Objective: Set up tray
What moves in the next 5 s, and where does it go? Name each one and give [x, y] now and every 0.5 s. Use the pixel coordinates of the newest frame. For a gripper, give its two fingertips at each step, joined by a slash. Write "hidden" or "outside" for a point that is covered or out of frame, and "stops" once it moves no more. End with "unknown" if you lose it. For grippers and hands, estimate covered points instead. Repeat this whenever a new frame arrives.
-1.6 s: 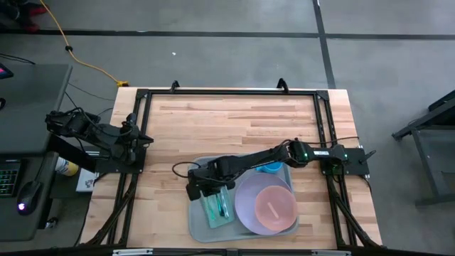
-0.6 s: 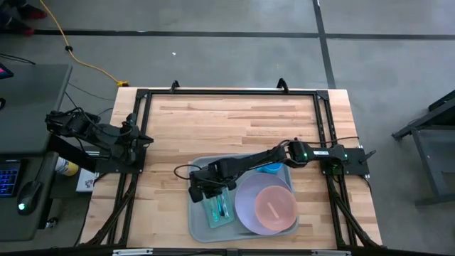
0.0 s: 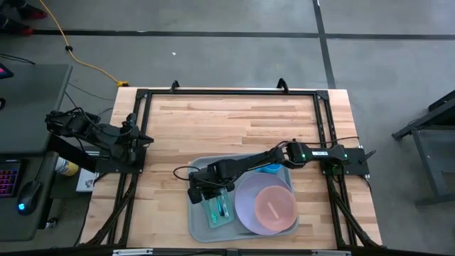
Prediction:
robot's right gripper: [206, 198]/[206, 198] [206, 198]/[207, 198] [205, 196]/[207, 196] [219, 192]/[219, 192] [227, 210]/[227, 210] [228, 219]/[228, 219] [229, 219]/[229, 219] [227, 222]/[227, 222] [221, 224]/[221, 224] [213, 227]/[213, 227] [207, 222]/[207, 222]

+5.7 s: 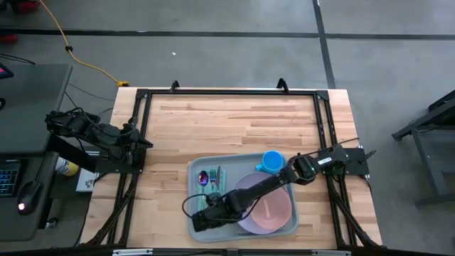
robot's left gripper: [153, 145]/[153, 147] [155, 141]/[155, 144] [157, 137]/[157, 140] [160, 135]/[160, 138] [157, 142]/[157, 145] [168, 147]/[168, 150] [173, 146]/[173, 149] [180, 141]/[180, 143] [180, 138]/[180, 140] [183, 140]/[183, 142] [185, 144]/[185, 146]
robot's right gripper: [210, 223]/[210, 223] [213, 196]/[213, 196] [263, 152]/[263, 152] [300, 132]/[300, 132] [307, 119]/[307, 119] [305, 125]/[305, 125] [306, 124]/[306, 124] [297, 128]/[297, 128] [291, 129]/[291, 129] [284, 141]/[284, 141] [281, 146]/[281, 146]

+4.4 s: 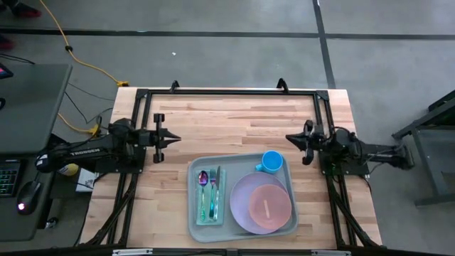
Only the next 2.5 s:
robot's left gripper: [181, 138]/[181, 141] [186, 144]/[185, 146] [185, 146]/[184, 148] [180, 152]/[179, 154] stops
robot's right gripper: [285, 136]/[285, 136] [282, 145]/[282, 145] stops

